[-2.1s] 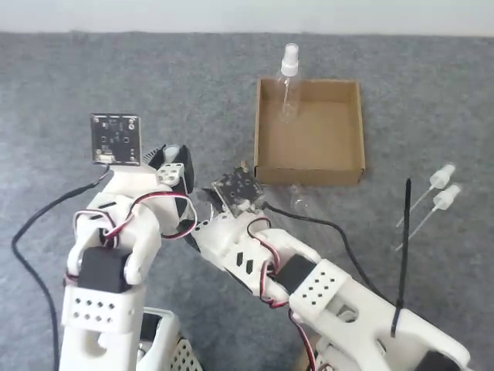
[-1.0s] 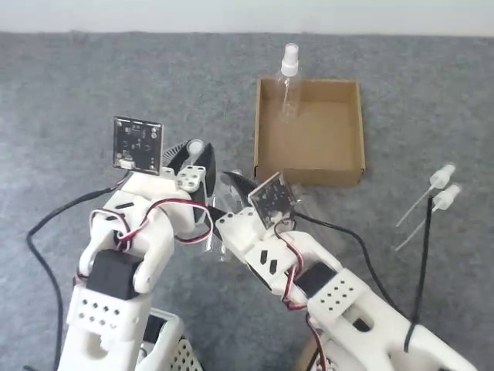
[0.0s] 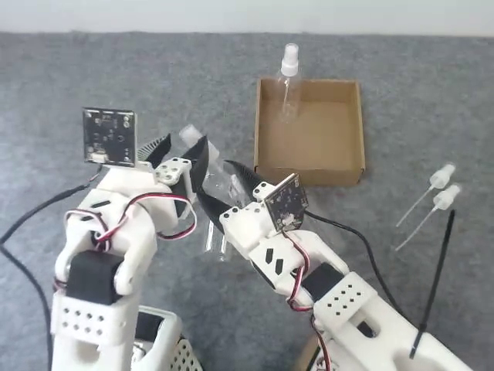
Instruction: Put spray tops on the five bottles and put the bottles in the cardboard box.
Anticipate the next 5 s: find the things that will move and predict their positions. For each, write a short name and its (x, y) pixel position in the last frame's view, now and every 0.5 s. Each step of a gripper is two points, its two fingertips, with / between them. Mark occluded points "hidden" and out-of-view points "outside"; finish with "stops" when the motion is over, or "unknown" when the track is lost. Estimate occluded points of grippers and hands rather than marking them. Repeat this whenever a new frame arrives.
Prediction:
clear plastic bottle: (230, 193) (227, 193) (228, 195) (229, 196) (230, 198) (228, 181) (226, 159) (224, 137) (235, 157) (310, 114) (349, 93)
white spray top with tube: (204, 151) (210, 150) (212, 152) (213, 155) (215, 158) (213, 138) (211, 112) (208, 87) (242, 124) (315, 81) (354, 63)
left gripper: (170, 133)/(206, 135) (125, 121)/(163, 117) (118, 116)/(156, 112) (120, 113)/(159, 109) (122, 110)/(161, 107) (142, 127)/(183, 131) (166, 148)/(210, 162) (190, 169)/(237, 192) (181, 169)/(233, 185) (179, 169)/(233, 183) (179, 168)/(233, 181)
right gripper: (196, 185)/(224, 160) (197, 181)/(225, 160) (197, 181)/(226, 161) (198, 182)/(227, 162) (199, 183)/(228, 164) (198, 166)/(229, 147) (196, 143)/(229, 126) (194, 121)/(229, 105) (208, 138)/(250, 124) (284, 94)/(327, 83) (330, 76)/(367, 73)

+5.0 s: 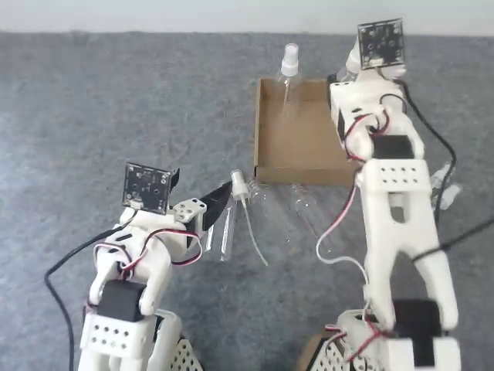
clear plastic bottle: (349, 93) (338, 94) (335, 95) (334, 95) (333, 96) hidden hidden hidden hidden (338, 97) (339, 97)
white spray top with tube: (354, 63) (341, 62) (339, 63) (338, 63) (339, 64) (343, 66) (343, 66) hidden hidden (347, 66) (347, 66)
right gripper: (330, 76)/(367, 73) (321, 71)/(355, 69) (318, 70)/(351, 69) (318, 70)/(350, 69) (318, 70)/(351, 69) (321, 70)/(360, 70) (322, 70)/(362, 70) (324, 70)/(363, 70) (333, 68)/(374, 68) (373, 73)/(414, 75) (422, 112)/(462, 120)

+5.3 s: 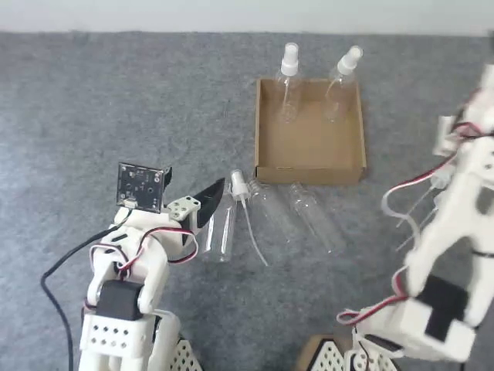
white spray top with tube: (433, 185) (433, 185) (433, 185) hidden hidden hidden (321, 164) (205, 172) (178, 207) (170, 230) (168, 231)
white spray top with tube: (437, 207) hidden hidden hidden hidden hidden hidden (229, 185) (198, 190) (191, 193) (191, 193)
white spray top with tube: (243, 202) (243, 202) (243, 202) (243, 202) (243, 202) (243, 202) (243, 202) (243, 202) (243, 202) hidden (255, 202)
left gripper: (171, 166)/(225, 177) (175, 182)/(227, 192) (176, 182)/(227, 194) (164, 182)/(216, 189) (144, 180)/(198, 183) (123, 179)/(179, 177) (88, 181)/(145, 173) (42, 188)/(94, 173) (37, 193)/(86, 177) (37, 193)/(87, 177) (38, 198)/(90, 183)
right gripper: (452, 135)/(490, 147) (438, 162)/(473, 179) (434, 169)/(466, 189) (438, 177)/(459, 189) (417, 162)/(438, 173) (396, 148)/(417, 156) (325, 144)/(346, 148) (200, 157)/(222, 151) (181, 176)/(205, 166) (180, 183)/(215, 170) (205, 164)/(245, 151)

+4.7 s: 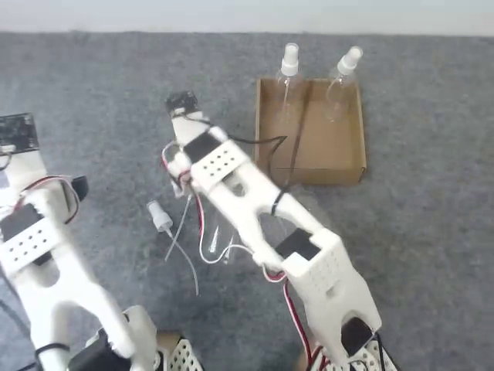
left gripper: (37, 193)/(87, 178) (39, 201)/(91, 186) (81, 210)/(136, 204) (148, 205)/(199, 212) (139, 203)/(188, 207) (129, 202)/(177, 202) (125, 201)/(173, 200) (125, 200)/(173, 199) (127, 201)/(174, 202) (134, 207)/(178, 205) (140, 212)/(173, 204)
right gripper: (181, 182)/(221, 169) (221, 151)/(261, 139) (316, 182)/(357, 163) (380, 237)/(421, 219) (346, 227)/(384, 208) (312, 216)/(347, 197) (333, 214)/(364, 201) (404, 217)/(436, 212) (440, 220)/(472, 219) (440, 223)/(472, 221) (432, 231)/(465, 224)

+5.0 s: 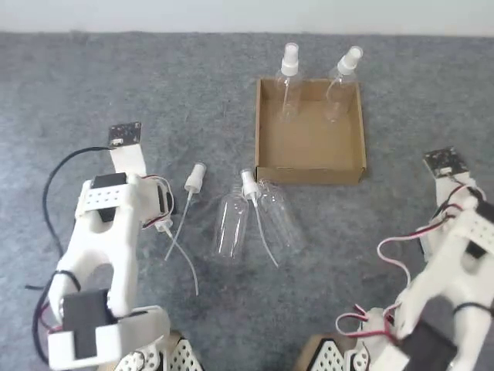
white spray top with tube: (168, 231) (168, 231) (160, 233) (164, 234) (165, 233) (167, 221) (169, 208) (170, 201) (170, 201) (170, 201) (160, 195)
left gripper: (140, 212)/(173, 204) (147, 213)/(167, 206) (140, 189)/(158, 182) (146, 198)/(165, 194) (147, 208)/(167, 205) (144, 192)/(163, 190) (140, 177)/(160, 176) (138, 172)/(161, 172) (140, 196)/(163, 185) (145, 206)/(168, 192) (136, 198)/(159, 186)
right gripper: (432, 231)/(465, 224) (423, 241)/(455, 232) (419, 244)/(452, 234) stops

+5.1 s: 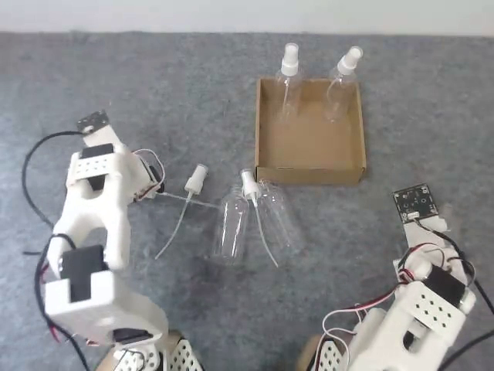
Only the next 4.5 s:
white spray top with tube: (157, 193) (157, 200) (156, 201) (149, 207) (140, 213) hidden (141, 214) (134, 213) (128, 212) (127, 213)
left gripper: (134, 196)/(157, 185) (123, 183)/(147, 172) (125, 187)/(151, 176) (128, 194)/(154, 185) (135, 192)/(160, 189) (146, 194)/(172, 198) (136, 201)/(167, 205) (127, 191)/(158, 195) (119, 182)/(150, 184) (119, 186)/(146, 188)

